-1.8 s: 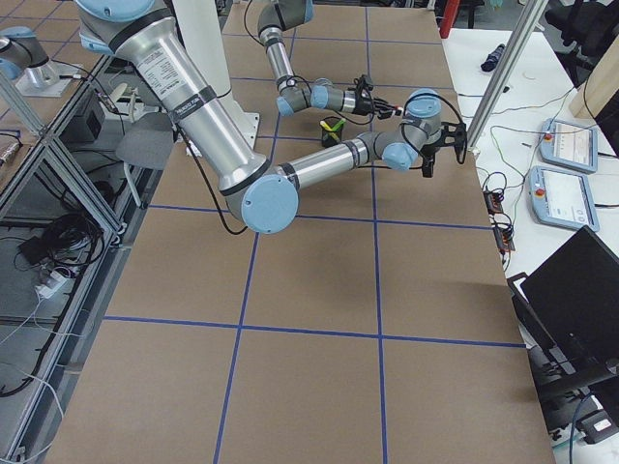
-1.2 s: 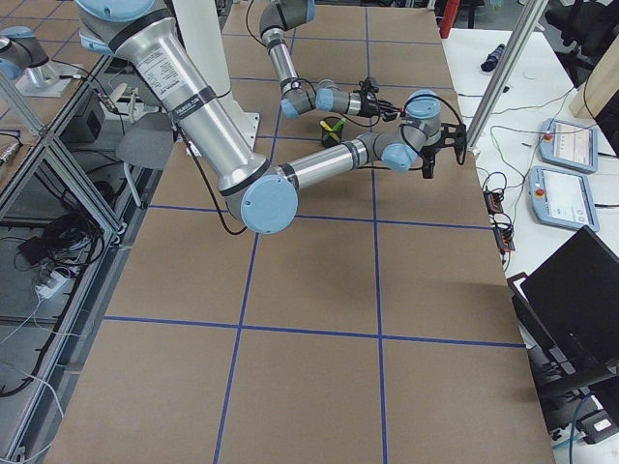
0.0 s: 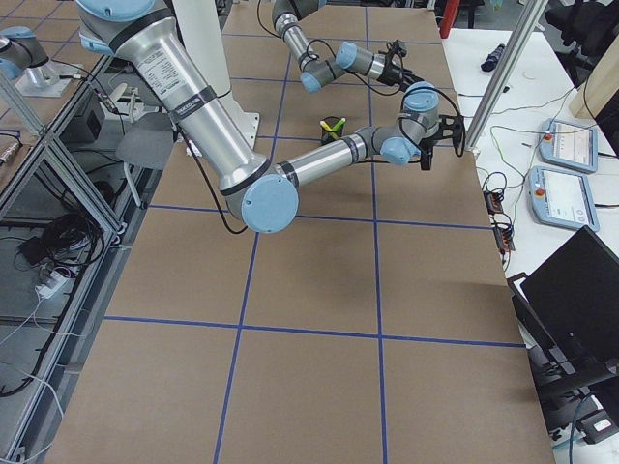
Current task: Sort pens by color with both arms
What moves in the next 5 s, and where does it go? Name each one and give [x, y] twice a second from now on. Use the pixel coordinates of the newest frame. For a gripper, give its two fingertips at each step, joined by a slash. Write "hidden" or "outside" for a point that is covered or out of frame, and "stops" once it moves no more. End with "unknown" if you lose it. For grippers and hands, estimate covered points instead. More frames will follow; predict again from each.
robot's left gripper: [425, 81]/[428, 92] [433, 69]/[435, 80] [430, 59]/[431, 69] [423, 49]/[423, 58] [419, 50]/[418, 59] stops
robot's right gripper: [429, 142]/[427, 167] [408, 126]/[403, 149] [379, 120]/[373, 141] [356, 115]/[350, 134] [345, 106]/[341, 121] [345, 106]/[342, 119] [344, 111]/[342, 123] [342, 116]/[341, 126] stops

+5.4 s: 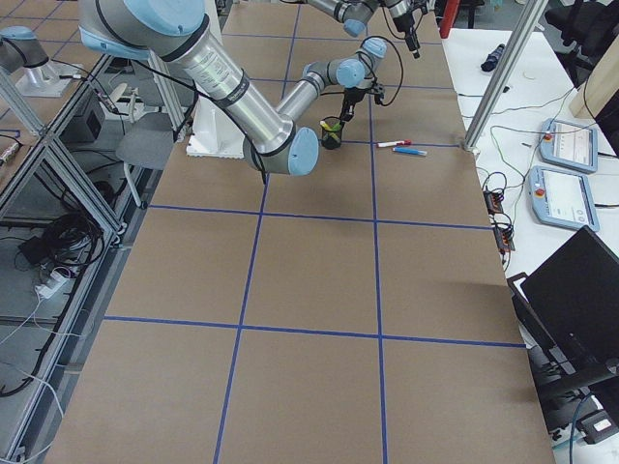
green highlighter pen: [335, 130] [336, 125] [338, 120] [356, 104] [375, 101] [395, 108] [415, 115] [421, 121] [418, 125] [415, 129] [410, 134]
robot's right gripper: [341, 119]/[341, 124] [342, 119]/[342, 122] [346, 106]/[347, 109] [359, 87]/[360, 90] [377, 80]/[378, 83] [399, 83]/[400, 86] [415, 95]/[416, 98] [418, 116]/[419, 118] [414, 121]/[415, 123] [409, 116]/[410, 118] [407, 115]/[409, 119]

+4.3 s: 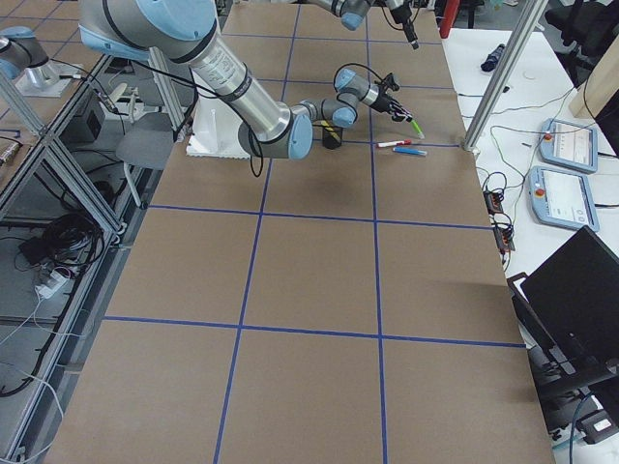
green highlighter pen: [417, 128] [412, 132] [408, 136] stops
robot's left gripper: [416, 41]/[417, 49] [415, 41]/[416, 49] [414, 42]/[415, 50] [414, 42]/[415, 49] [410, 43]/[411, 50] [396, 51]/[399, 57] [376, 61]/[379, 70] [360, 72]/[363, 83] [349, 87]/[351, 100] [331, 102]/[332, 116] [321, 110]/[322, 121]
robot's right gripper: [410, 118]/[411, 120] [408, 116]/[409, 118] [406, 111]/[408, 119] [407, 96]/[414, 110] [419, 97]/[426, 114] [424, 108]/[430, 128] [423, 124]/[426, 145] [423, 136]/[424, 158] [420, 137]/[419, 159] [418, 140]/[417, 162] [416, 140]/[415, 162]

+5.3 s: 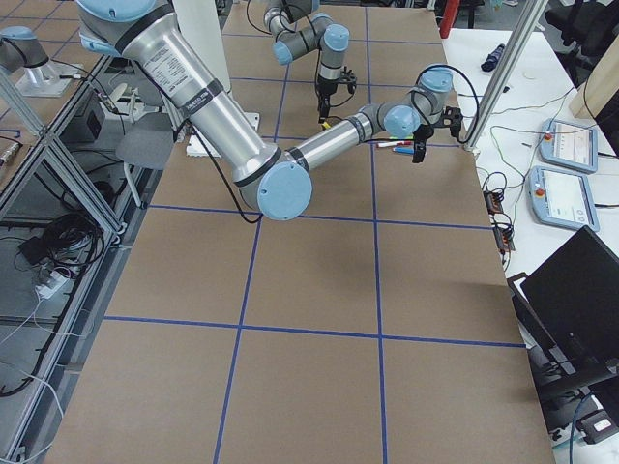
yellow highlighter pen: [331, 130] [331, 130] [331, 130] [331, 130] [331, 130] [331, 130] [331, 130] [331, 131] [332, 131] [333, 127] [334, 116]

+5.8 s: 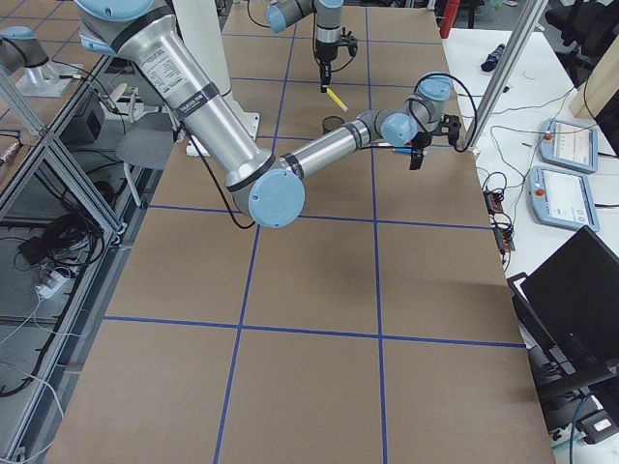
yellow highlighter pen: [337, 99] [352, 86] [384, 96] [415, 106] hidden hidden hidden hidden hidden hidden hidden
robot's left gripper: [323, 91]/[324, 93] [342, 74]/[343, 76] [376, 88]/[377, 90] [402, 104]/[403, 106] [411, 116]/[411, 118] [407, 125]/[407, 126] [402, 129]/[403, 131] [400, 129]/[401, 131] [402, 123]/[404, 129] [414, 98]/[417, 107] [418, 61]/[419, 70]
robot's right gripper: [413, 146]/[412, 168] [414, 149]/[413, 172] [416, 153]/[415, 176] [416, 155]/[415, 177] [415, 155]/[414, 178] [415, 155]/[413, 178] [414, 157]/[413, 179] [414, 157]/[413, 179] [413, 157]/[412, 179] [414, 155]/[414, 178] [420, 162]/[421, 186]

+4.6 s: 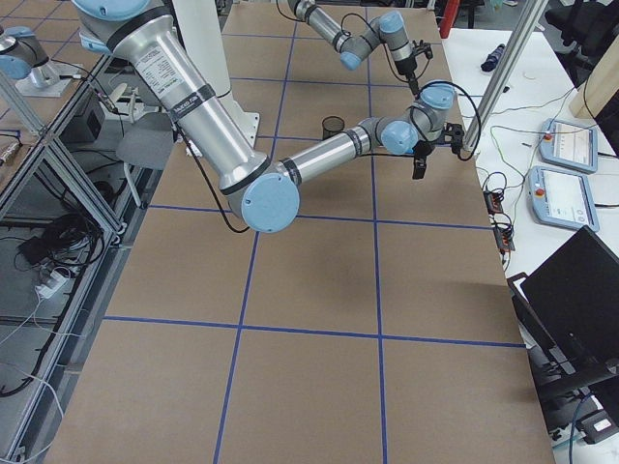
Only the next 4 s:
robot's left gripper: [416, 92]/[419, 101] [416, 56]/[416, 66] [402, 34]/[402, 43] [381, 14]/[379, 23] [370, 5]/[365, 14] [367, 3]/[363, 13] outside/[359, 7] outside outside
robot's right gripper: [416, 155]/[415, 178] [419, 164]/[421, 187] [403, 186]/[408, 210] [381, 211]/[385, 236] [374, 230]/[380, 258] [360, 260]/[365, 291] [337, 287]/[338, 320] [334, 293]/[333, 326] [336, 287]/[332, 321]

